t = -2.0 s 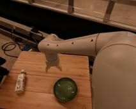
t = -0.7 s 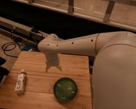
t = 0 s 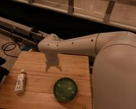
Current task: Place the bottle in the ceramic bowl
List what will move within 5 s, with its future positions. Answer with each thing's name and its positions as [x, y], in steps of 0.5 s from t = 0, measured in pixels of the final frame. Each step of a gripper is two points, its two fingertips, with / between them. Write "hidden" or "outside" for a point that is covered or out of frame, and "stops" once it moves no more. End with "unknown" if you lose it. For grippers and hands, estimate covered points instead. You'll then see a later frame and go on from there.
robot's right gripper: [48, 71]/[61, 70] [45, 69]/[59, 68] [34, 66]/[47, 63] [32, 66]/[45, 63] [28, 66]/[41, 62] [17, 69]/[30, 63] [12, 77]/[26, 71] [12, 77]/[26, 70] [8, 78]/[22, 71] [12, 80]/[25, 73] [10, 83]/[22, 75]

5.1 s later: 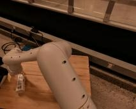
white plastic bottle: [21, 82] [20, 83] [20, 83] [19, 84] [19, 83] [19, 83] [20, 81] [26, 79] [36, 78] [41, 78] [45, 77]
robot's right gripper: [10, 82]/[22, 75] [10, 82]/[22, 75] [11, 83]/[23, 76] [13, 84]/[25, 77] [13, 85]/[22, 79] [16, 82]/[17, 81] [17, 80]/[18, 80] [24, 75]/[25, 74] [37, 73]/[38, 73] [41, 74]/[42, 74] [42, 73]/[43, 72]

